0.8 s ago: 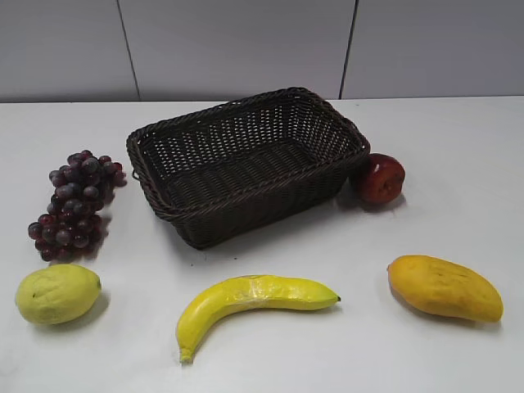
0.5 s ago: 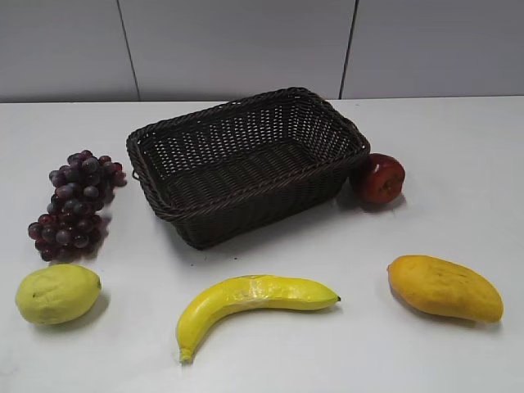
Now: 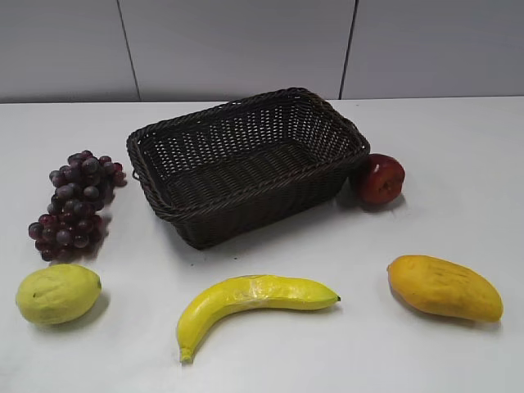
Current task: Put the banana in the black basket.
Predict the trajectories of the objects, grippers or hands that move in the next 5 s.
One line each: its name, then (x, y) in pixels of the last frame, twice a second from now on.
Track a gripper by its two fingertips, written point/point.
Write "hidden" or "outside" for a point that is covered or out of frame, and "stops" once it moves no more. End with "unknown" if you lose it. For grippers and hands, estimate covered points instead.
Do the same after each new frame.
yellow banana: (250, 300) (250, 300) (250, 300) (250, 300) (250, 300) (250, 301) (249, 301) (250, 293) (256, 215) (260, 111) (259, 124)
robot's right gripper: outside outside (475, 161)/outside (328, 247)/(359, 200) (255, 302)/(272, 246) (237, 313)/(251, 263) (242, 305)/(249, 277) (247, 301)/(254, 274) (254, 229)/(267, 201) (266, 103)/(283, 82) (256, 121)/(271, 105)

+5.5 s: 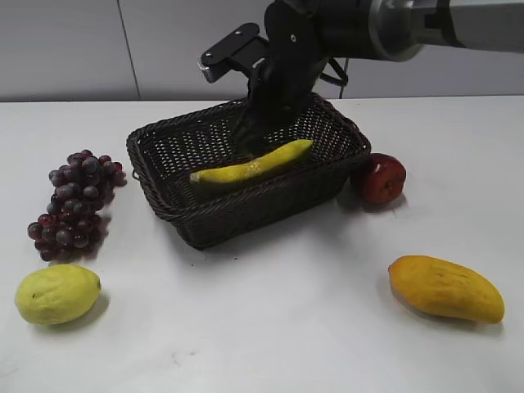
yellow banana: (252, 167) (254, 178) stops
robot's right gripper: (248, 149)/(278, 119) (281, 127)/(319, 97) (412, 76)/(464, 58) (496, 100)/outside outside outside stops

